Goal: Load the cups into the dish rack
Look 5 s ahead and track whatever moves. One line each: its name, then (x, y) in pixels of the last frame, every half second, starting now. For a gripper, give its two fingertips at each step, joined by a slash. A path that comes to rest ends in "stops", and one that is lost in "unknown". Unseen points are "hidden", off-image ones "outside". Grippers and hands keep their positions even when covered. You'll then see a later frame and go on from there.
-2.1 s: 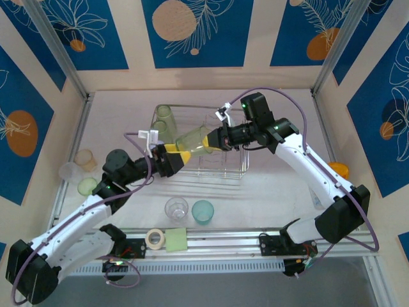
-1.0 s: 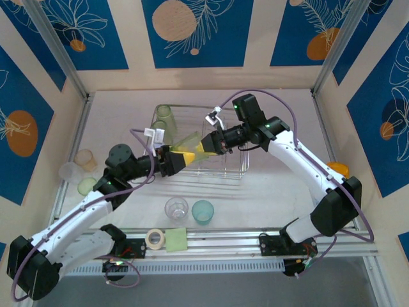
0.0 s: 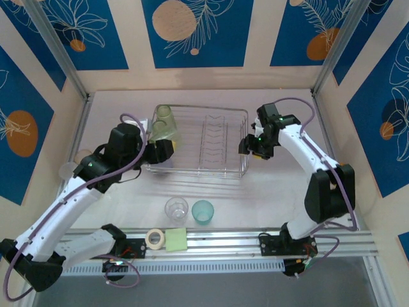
pale green translucent cup: (166, 139) (162, 144) (161, 145) hidden (178, 136) (177, 136) (176, 139) (175, 141) (175, 142) stops
wire dish rack: (198, 141) (198, 141) (189, 150) stops
tall green translucent cup: (166, 120) (166, 120) hidden hidden (150, 136) stops
bright green translucent cup: (162, 134) (162, 134) hidden (149, 155) (150, 156) (150, 156) (150, 156) (150, 156) (150, 156) (150, 156) hidden
lavender cup: (162, 157) (162, 157) (152, 173) stops
robot's left gripper: (155, 146)/(170, 145) (147, 152)/(164, 152) (147, 151)/(164, 152) (159, 133)/(177, 136) (170, 131)/(186, 136) (168, 136)/(183, 140) (165, 138)/(180, 141) (166, 142)/(182, 146) (162, 138)/(184, 144) (170, 136)/(192, 141) (159, 135)/(184, 138)
robot's right gripper: (242, 153)/(254, 156) (247, 159)/(247, 159) (241, 162)/(241, 162) (235, 167)/(246, 165) (251, 156)/(260, 156) (254, 159)/(263, 160) (252, 160)/(261, 161) (252, 160)/(261, 160) (246, 165)/(258, 165) (236, 184)/(247, 183) (219, 205)/(231, 201)

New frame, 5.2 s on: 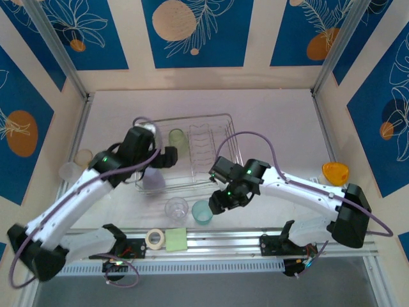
teal translucent cup: (203, 212) (203, 212) (207, 211) (220, 192) (223, 156) (206, 162) (205, 161) (203, 160) stops
robot's left gripper: (149, 152)/(173, 153) (140, 166)/(163, 165) (143, 172)/(165, 170) (159, 169)/(176, 169) (195, 174)/(203, 183) (200, 163)/(203, 177) (203, 163)/(206, 174) (202, 162)/(206, 173) (198, 160)/(203, 170) (199, 160)/(203, 166) (174, 153)/(187, 153)
robot's right gripper: (215, 210)/(228, 205) (210, 211)/(217, 207) (213, 206)/(215, 206) (238, 187)/(239, 187) (234, 156)/(234, 156) (220, 161)/(220, 161) (216, 158)/(217, 158) (217, 158)/(217, 158) (217, 160)/(217, 160) (214, 159)/(217, 161) (233, 156)/(243, 159)

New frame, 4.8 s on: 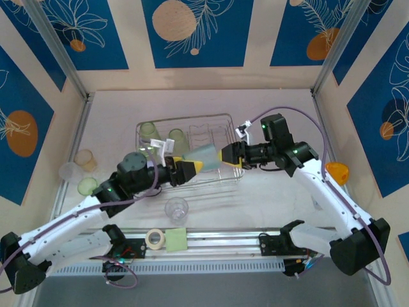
teal translucent cup: (201, 159) hidden hidden (176, 153) stops
clear plastic cup: (176, 210) (176, 210) (176, 210) (176, 210) (176, 210) (176, 210) (176, 210) (176, 210) (176, 210) (178, 211) (186, 201)
robot's left gripper: (192, 161)/(200, 164) (165, 154)/(181, 156) (168, 153)/(181, 159) (167, 151)/(181, 156) (169, 150)/(182, 154) (165, 147)/(187, 153) (160, 139)/(185, 144) (128, 165)/(151, 168) (126, 175)/(149, 177) (129, 179)/(151, 180) (134, 181)/(155, 182)
robot's right gripper: (218, 158)/(225, 161) (243, 161)/(255, 163) (247, 164)/(260, 166) (248, 167)/(261, 169) (247, 168)/(260, 170) (240, 173)/(252, 174) (216, 199)/(228, 196) (183, 201)/(196, 196) (181, 210)/(192, 202) (185, 209)/(189, 206) (196, 197)/(196, 197)

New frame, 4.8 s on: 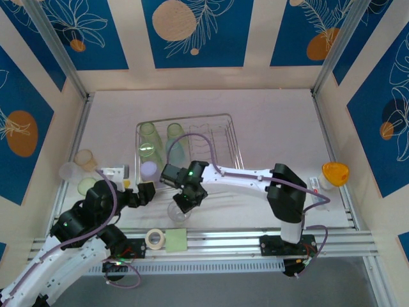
clear plastic cup: (179, 212) (197, 186) (214, 161) (204, 164) (200, 166) (195, 168) (192, 164) (182, 156) (180, 166) (179, 173) (180, 173)
robot's left gripper: (130, 181)/(152, 182) (151, 177)/(167, 181) (182, 173)/(188, 182) (194, 172)/(196, 184) (193, 166)/(196, 179) (196, 167)/(197, 174) (190, 164)/(196, 168) (166, 160)/(182, 160) (162, 167)/(178, 171) (171, 173)/(186, 177) (172, 171)/(190, 177)
robot's right gripper: (189, 205)/(189, 204) (224, 179)/(224, 179) (226, 160)/(227, 160) (216, 163)/(216, 163) (208, 167)/(208, 167) (206, 166)/(206, 166) (214, 165)/(224, 168) (269, 156)/(280, 162) (266, 159)/(275, 166) (264, 161)/(272, 167) (263, 161)/(271, 167)

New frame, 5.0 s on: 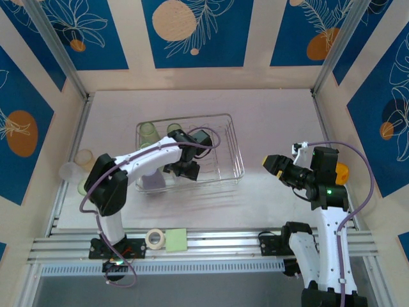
robot's left gripper: (173, 171)/(190, 177) (167, 166)/(189, 175) (137, 148)/(165, 151) (77, 158)/(108, 149) (63, 177)/(84, 158) (64, 194)/(79, 175) (57, 195)/(67, 178) (59, 189)/(67, 173) (63, 188)/(69, 176) (67, 184)/(68, 180) (61, 179)/(62, 178)
robot's right gripper: (263, 161)/(271, 167) (262, 159)/(271, 166) (251, 170)/(259, 174) (224, 172)/(235, 172) (222, 171)/(232, 169) (222, 179)/(230, 178) (221, 179)/(229, 177) (222, 182)/(230, 180) (223, 183)/(232, 181) stops

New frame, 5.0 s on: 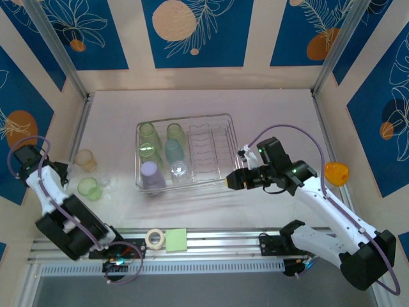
frosted white cup: (68, 170) (73, 148) (143, 135) (198, 129) (214, 128) (218, 128) (219, 130) (217, 131) (213, 133) (208, 130) (216, 129)
robot's left gripper: (61, 180)/(62, 178) (70, 155)/(71, 153) (136, 126)/(136, 125) (197, 130)/(198, 129) (214, 130)/(215, 129) (218, 128)/(218, 128) (220, 132)/(220, 132) (219, 134)/(219, 133) (212, 143)/(220, 135) (174, 136)/(195, 132) (164, 147)/(185, 145)
robot's right gripper: (226, 182)/(235, 180) (230, 168)/(241, 165) (227, 157)/(236, 153) (236, 141)/(243, 137) (224, 141)/(226, 136) (219, 144)/(219, 138) (220, 134)/(220, 128) (218, 135)/(218, 130) (215, 134)/(218, 132) (207, 133)/(212, 130) (216, 131)/(225, 131)

